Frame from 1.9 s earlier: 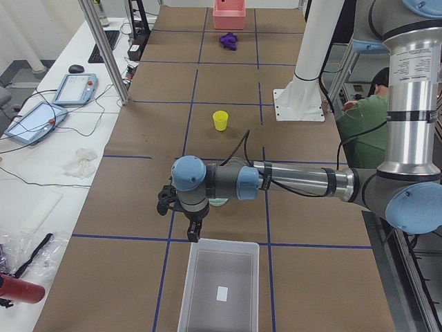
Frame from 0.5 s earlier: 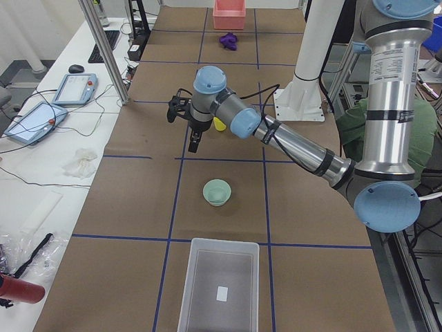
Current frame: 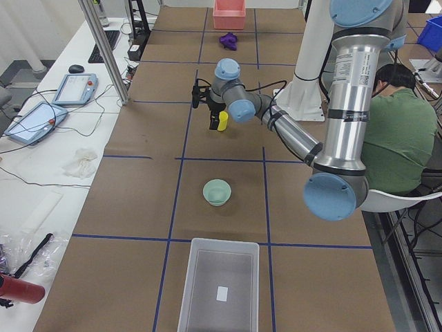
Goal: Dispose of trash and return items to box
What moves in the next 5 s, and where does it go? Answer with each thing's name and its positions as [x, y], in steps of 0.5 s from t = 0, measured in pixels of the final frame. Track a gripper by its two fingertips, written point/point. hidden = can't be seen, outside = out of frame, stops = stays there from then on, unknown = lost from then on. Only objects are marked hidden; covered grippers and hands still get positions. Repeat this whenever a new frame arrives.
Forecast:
yellow cup: [220, 120] [220, 120] [220, 120] [220, 120] [218, 117] [206, 108] [182, 124] [159, 141] [148, 175] [160, 239] hidden
purple cloth: [229, 41] [229, 41] [229, 41] [229, 41] [229, 41] [229, 41] [229, 41] [229, 41] [228, 39] [227, 35] [223, 25]
left gripper: [213, 129]/[215, 129] [217, 125]/[220, 123] [218, 124]/[222, 122] [220, 124]/[224, 121] [220, 121]/[223, 119] [208, 112]/[212, 109] [181, 128]/[184, 123] [155, 143]/[157, 138] [139, 179]/[142, 174] [141, 249]/[150, 248] [169, 262]/[177, 261]
right gripper: outside outside outside outside [221, 22]/[221, 20] [223, 32]/[224, 30] [225, 35]/[227, 33] [228, 38]/[230, 36] [229, 34]/[231, 33] [227, 19]/[229, 18] outside

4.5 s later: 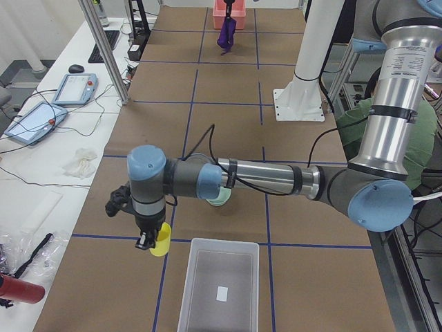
yellow cup: [160, 239] hidden hidden hidden [225, 263] stops
pale green bowl: [217, 192] [217, 192] [217, 192] [217, 192] [217, 192] [217, 192] [217, 192] [217, 192] [217, 192] [218, 190] [220, 182]
purple cloth: [227, 35] [223, 25] [220, 15] [219, 7] [221, 5] [221, 3] [219, 3] [220, 6] [222, 10] stops
left gripper: [141, 249]/[150, 248] [169, 262]/[177, 261] [198, 275]/[204, 274] [217, 282]/[221, 281] [208, 272]/[212, 267] [200, 253]/[204, 246] [192, 227]/[196, 221] [199, 220]/[202, 214] [210, 219]/[213, 213] [220, 217]/[223, 211] [222, 208]/[226, 205]

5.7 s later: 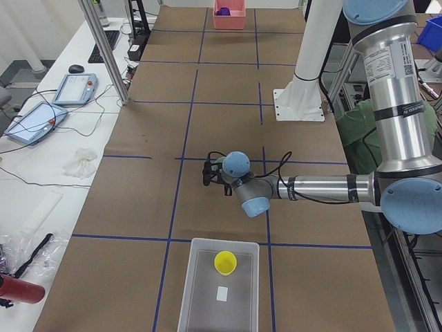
pale green bowl: [224, 170] hidden hidden [186, 185] [188, 246] hidden hidden [230, 313] stops
left gripper: [227, 195]/[231, 195] [220, 189]/[224, 189] [200, 197]/[204, 198] [178, 207]/[183, 207] [180, 276]/[186, 277] [204, 323]/[210, 323] [200, 324]/[206, 319] [190, 314]/[194, 305] [179, 272]/[183, 264] [171, 240]/[176, 233] [176, 245]/[180, 238]

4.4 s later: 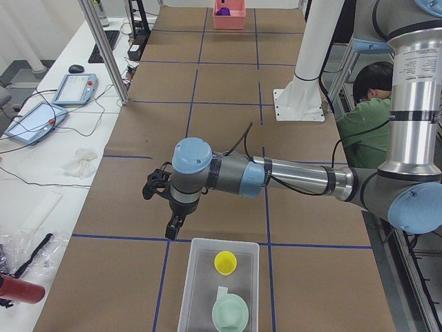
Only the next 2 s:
left gripper: [170, 239]/[175, 232] [175, 244]/[179, 236] [180, 248]/[183, 241] [183, 251]/[186, 244] [183, 251]/[186, 244]

